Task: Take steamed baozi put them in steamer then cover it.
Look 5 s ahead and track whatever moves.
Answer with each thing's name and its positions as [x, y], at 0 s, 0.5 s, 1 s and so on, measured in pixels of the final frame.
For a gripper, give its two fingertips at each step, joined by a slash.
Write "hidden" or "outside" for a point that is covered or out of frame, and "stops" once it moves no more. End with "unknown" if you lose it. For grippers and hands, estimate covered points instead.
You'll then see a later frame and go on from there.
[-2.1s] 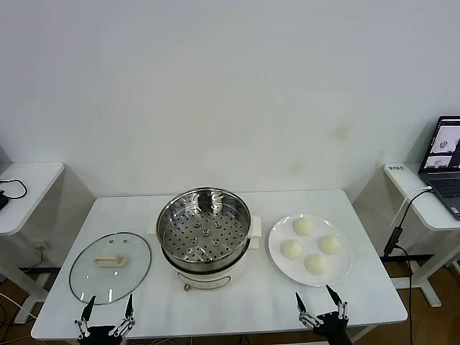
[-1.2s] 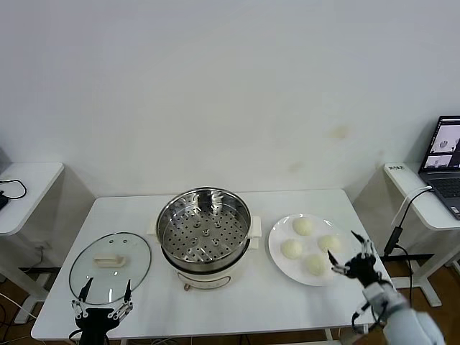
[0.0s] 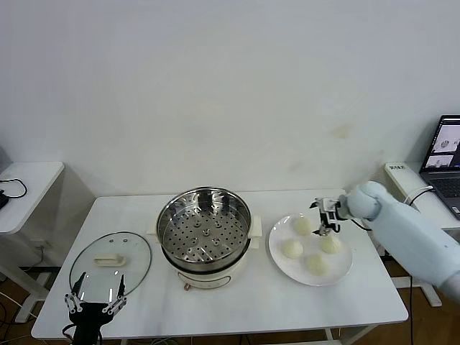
white baozi: [303, 226] [302, 226] [302, 225] [290, 205] [278, 185] [262, 173] [229, 192] [203, 207] stops
robot's left gripper: [84, 274]/[121, 276] [83, 273]/[120, 276] [82, 273]/[119, 275] [81, 273]/[118, 276] [82, 270]/[119, 273] [80, 272]/[117, 275] [76, 273]/[113, 274] [73, 271]/[111, 273] [72, 270]/[110, 271] [69, 267]/[108, 269] [72, 264]/[111, 266]
robot's right gripper: [310, 211]/[313, 234] [306, 215]/[310, 237] [304, 217]/[308, 235] [308, 215]/[311, 231] [296, 182]/[300, 201] [245, 162]/[252, 181] [204, 190]/[218, 206] [197, 202]/[213, 213] [194, 202]/[215, 213] [204, 188]/[225, 205] [256, 185]/[270, 209]

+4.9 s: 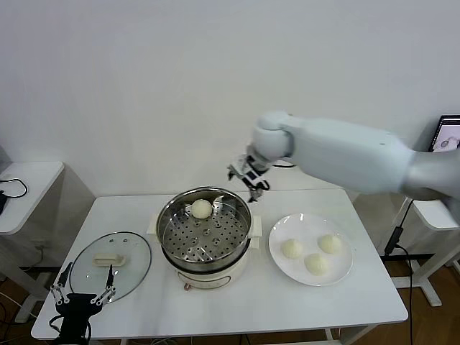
white baozi: [292, 249] [292, 249] [292, 249] [292, 249] [292, 247] [293, 236] [280, 204] [236, 197] [201, 217] [183, 228] [180, 229]
robot's right gripper: [243, 181]/[258, 205] [297, 214]/[306, 240] [305, 234]/[313, 259] [294, 237]/[301, 261] [293, 240]/[297, 258] [296, 227]/[300, 245] [279, 186]/[283, 206] [229, 188]/[232, 208] [196, 211]/[198, 231] [183, 219]/[183, 239] [187, 209]/[189, 235]

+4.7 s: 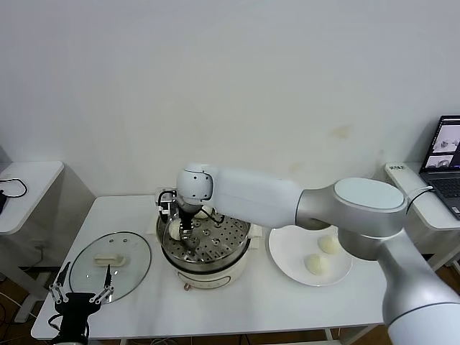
white baozi: [316, 264] [316, 264] [316, 264] [316, 264] [316, 264] [316, 263] [314, 252] [308, 225] [272, 203] [228, 212] [209, 230]
robot's left gripper: [69, 264]/[107, 266] [67, 263]/[106, 265] [73, 261]/[111, 264] [73, 261]/[112, 263] [69, 262]/[109, 265] [67, 263]/[106, 265] [66, 262]/[106, 264] [68, 260]/[108, 262] [63, 259]/[104, 261] [55, 259]/[97, 260] [48, 260]/[90, 260]
robot's right gripper: [183, 216]/[184, 239] [200, 201]/[204, 226] [271, 205]/[280, 231] [315, 236]/[324, 263] [324, 252]/[332, 278] [317, 253]/[323, 277] [319, 255]/[324, 273] [315, 220]/[319, 239] [268, 184]/[273, 204] [217, 205]/[228, 223] [195, 231]/[212, 244]

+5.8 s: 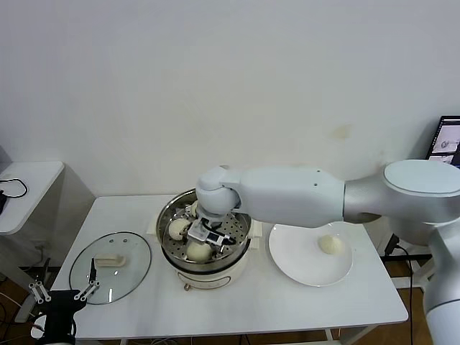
robot's left gripper: [49, 260]/[91, 260] [49, 256]/[91, 257] [59, 252]/[100, 254] [66, 255]/[107, 258] [63, 256]/[104, 259] stops
robot's right gripper: [187, 243]/[212, 256] [209, 217]/[233, 235] [282, 201]/[296, 227] [332, 223]/[341, 249] [335, 229]/[341, 253] [329, 231]/[334, 251] [329, 234]/[333, 251] [333, 218]/[336, 235] [341, 220]/[346, 244] [334, 232]/[339, 255] [329, 233]/[333, 256]

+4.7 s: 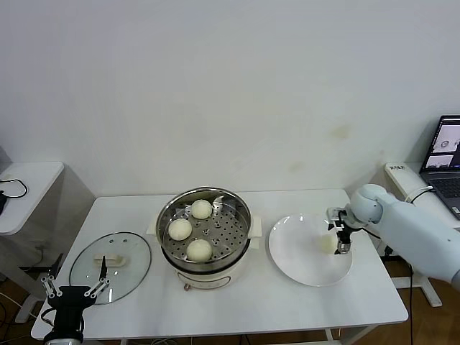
white baozi: [328, 244] [328, 244] [330, 242] [325, 226] [295, 199] [248, 196] [219, 217] [222, 224] stops
robot's right gripper: [331, 231]/[336, 254] [330, 234]/[333, 256] [331, 238]/[334, 253] [332, 224]/[334, 238] [295, 185]/[297, 202] [240, 186]/[241, 203] [221, 210]/[223, 227] [224, 216]/[226, 233] [225, 205]/[227, 231] [233, 187]/[230, 214] [251, 162]/[232, 185]

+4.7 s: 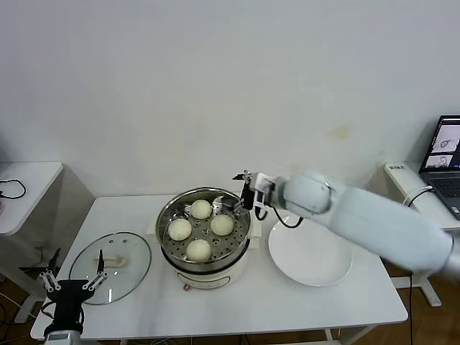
glass lid with cream handle: [111, 268] [111, 268] [111, 268] [111, 268] [111, 268] [111, 268] [111, 268] [111, 267] [104, 262] [89, 254] [89, 238]
robot's left gripper: [59, 250]/[100, 251] [64, 248]/[103, 251] [66, 250]/[93, 264] [84, 256]/[92, 274] [105, 249]/[106, 266] [107, 240]/[107, 257] [107, 236]/[107, 253] [109, 241]/[110, 250] [107, 240]/[107, 242] [90, 233]/[91, 234] [77, 208]/[78, 210]
robot's right gripper: [236, 178]/[226, 205] [277, 163]/[252, 180] [348, 220]/[319, 225] [367, 254]/[337, 255] [372, 268]/[341, 268] [373, 274]/[342, 274] [370, 277]/[339, 277] [369, 276]/[338, 277] [367, 274]/[336, 275] [365, 271]/[334, 273] [363, 267]/[332, 271]

